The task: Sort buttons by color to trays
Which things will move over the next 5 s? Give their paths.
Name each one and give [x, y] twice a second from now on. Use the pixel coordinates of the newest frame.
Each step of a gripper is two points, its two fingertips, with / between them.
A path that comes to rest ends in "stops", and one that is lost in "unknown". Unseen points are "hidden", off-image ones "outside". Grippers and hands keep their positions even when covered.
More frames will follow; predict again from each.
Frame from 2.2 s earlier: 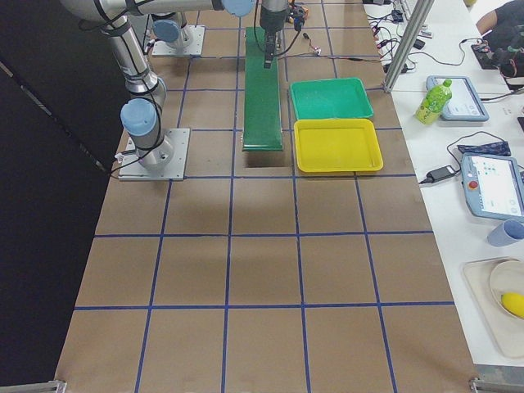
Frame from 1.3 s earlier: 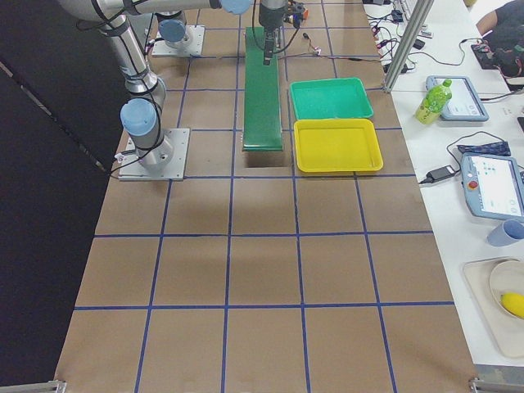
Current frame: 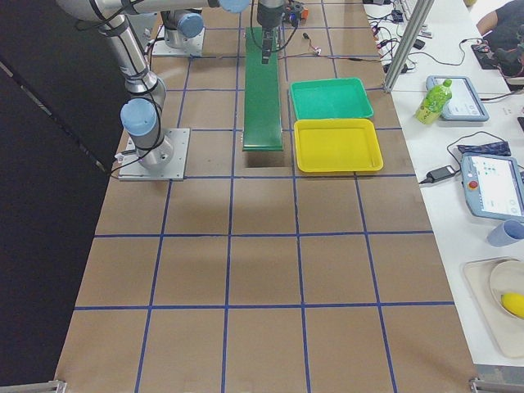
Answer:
robot's left gripper: [298, 0]/[286, 4] [298, 4]/[285, 7] [299, 9]/[287, 11] [298, 7]/[290, 9] [295, 2]/[288, 4] [288, 12]/[280, 13] [272, 28]/[263, 29] [269, 38]/[261, 40] [272, 35]/[256, 41] [281, 18]/[270, 25] outside/[299, 8]

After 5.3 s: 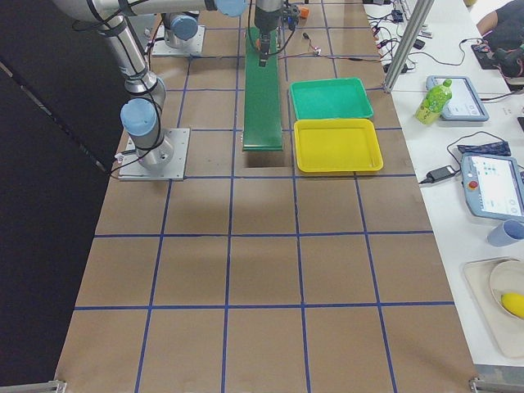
plain orange cylinder: [262, 45] [262, 48] [262, 51] [263, 53] [263, 56] [263, 58] [263, 61] [263, 63] [263, 65] [263, 67] [263, 69]
orange cylinder with white print: [301, 13] [301, 13] [301, 10] [301, 6] [302, 3] [302, 2] [302, 2] hidden hidden [261, 38] [261, 41]
robot's left gripper: outside/[308, 7] [307, 5]/[307, 13] [305, 10]/[305, 18] [304, 9]/[304, 17] [303, 14]/[302, 19] [306, 7]/[304, 11] [291, 12]/[286, 16] [272, 31]/[264, 33] [268, 41]/[259, 42] [276, 29]/[259, 32] [285, 1]/[274, 6]

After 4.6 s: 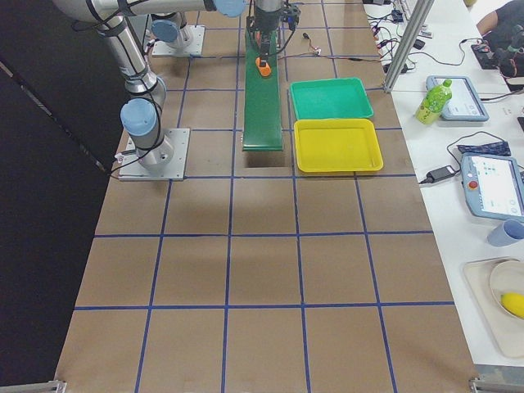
plain orange cylinder: [263, 67] [263, 70] [263, 72] [263, 75] [263, 77] [263, 80] [263, 82] [263, 85] [263, 87] [263, 90] [263, 93]
orange cylinder with white print: [261, 38] [261, 42] [261, 46] [262, 49] [262, 53] [263, 55] [263, 57] [263, 60] [263, 62] [263, 64] [263, 66]
robot's left gripper: [279, 21]/[262, 25] outside/[277, 4] [276, 2]/[270, 6] [276, 10]/[264, 12] [273, 16]/[260, 17] [271, 18]/[265, 19] [267, 11]/[262, 12] [267, 25]/[261, 25] [265, 37]/[257, 38] [276, 22]/[260, 25] outside/[274, 1]

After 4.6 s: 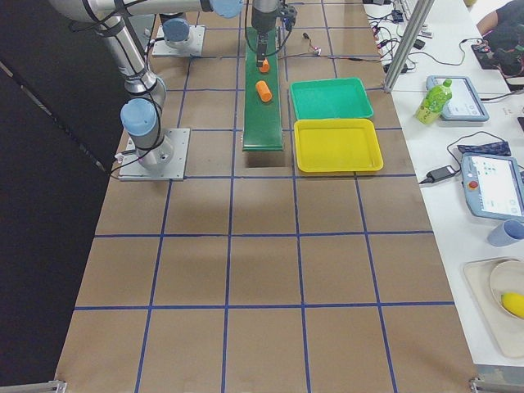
plain orange cylinder: [263, 91] [263, 93] [264, 96] [264, 99] [264, 102] [264, 105] [264, 108] [264, 111] [264, 113] [264, 116] [265, 119]
orange cylinder with white print: [263, 65] [263, 67] [263, 69] [263, 71] [263, 72] [263, 75] [263, 77] [263, 80] [262, 82] [263, 85] [263, 87]
robot's left gripper: [279, 14]/[264, 18] outside outside/[277, 6] [281, 8]/[278, 15] [281, 10]/[280, 15] [283, 6]/[282, 10] [280, 10]/[280, 14] [272, 32]/[273, 37] [274, 25]/[276, 35] [292, 7]/[292, 16] [297, 2]/[295, 10]
robot's right gripper: [261, 51]/[259, 67] [260, 52]/[258, 68] [259, 53]/[258, 69] [259, 53]/[258, 69] [258, 53]/[257, 69] [258, 53]/[257, 69] [259, 53]/[258, 69] [262, 53]/[258, 69] [273, 56]/[264, 71] [279, 56]/[266, 70] [280, 51]/[262, 62]

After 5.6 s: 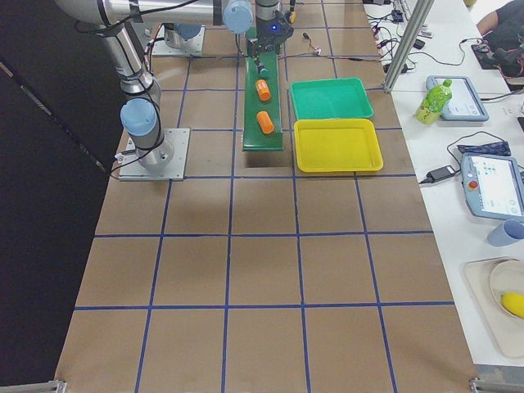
plain orange cylinder: [265, 123] [265, 126] [265, 130] [265, 133] [265, 136] [267, 142] [272, 155] [277, 168] [282, 179] stops
orange cylinder with white print: [263, 90] [263, 93] [263, 96] [263, 100] [263, 102] [263, 105] [263, 108] [263, 111] [263, 114] [263, 118] [264, 121]
green push button: [262, 70] [262, 73] [262, 76] [262, 79] [262, 82] [262, 84] [262, 87] [263, 89] [263, 92] [263, 96] [273, 97]
robot's left gripper: [295, 8]/[294, 15] [294, 11]/[292, 18] [295, 12]/[293, 19] [294, 15]/[292, 21] [292, 15]/[292, 17] [289, 5]/[288, 8] [271, 25]/[271, 29] [264, 38]/[264, 42] [271, 26]/[272, 35] [290, 10]/[291, 19] [292, 10]/[291, 19]
robot's right gripper: [277, 57]/[257, 66] [278, 64]/[259, 73] [279, 65]/[261, 75] [279, 66]/[260, 76] [278, 67]/[259, 76] [273, 69]/[255, 77] [272, 74]/[254, 82] [270, 79]/[252, 86] [273, 84]/[256, 90] [273, 90]/[255, 95] [269, 95]/[259, 98]

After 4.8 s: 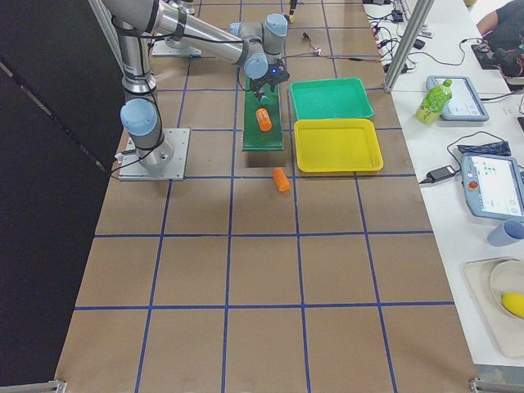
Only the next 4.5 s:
orange cylinder with white print: [264, 120] [264, 123] [265, 126] [265, 129] [266, 132] [266, 135] [266, 139] [267, 149] [265, 161] [261, 176]
green push button: [263, 97] [284, 96] [306, 94] [324, 94] [328, 99] [333, 104] [337, 108] stops
dark push button: hidden hidden hidden [267, 78] [267, 81] [267, 83] [267, 86] [267, 88] [267, 91] [268, 94]
yellow push button: [289, 18] hidden hidden hidden hidden hidden [263, 40] hidden hidden hidden
robot's left gripper: [293, 9]/[293, 18] [290, 14]/[287, 22] [288, 19]/[285, 25] [282, 16]/[281, 20] [274, 20]/[275, 24] [264, 37]/[265, 42] [267, 31]/[269, 40] outside/[283, 2] outside outside
robot's right gripper: [272, 92]/[256, 97] [267, 95]/[261, 97] [289, 82]/[283, 85] [326, 93]/[321, 97] [340, 102]/[333, 107] [335, 84]/[320, 95] [305, 60]/[294, 73] [278, 56]/[274, 70] [274, 69]/[274, 83] [277, 81]/[278, 96]

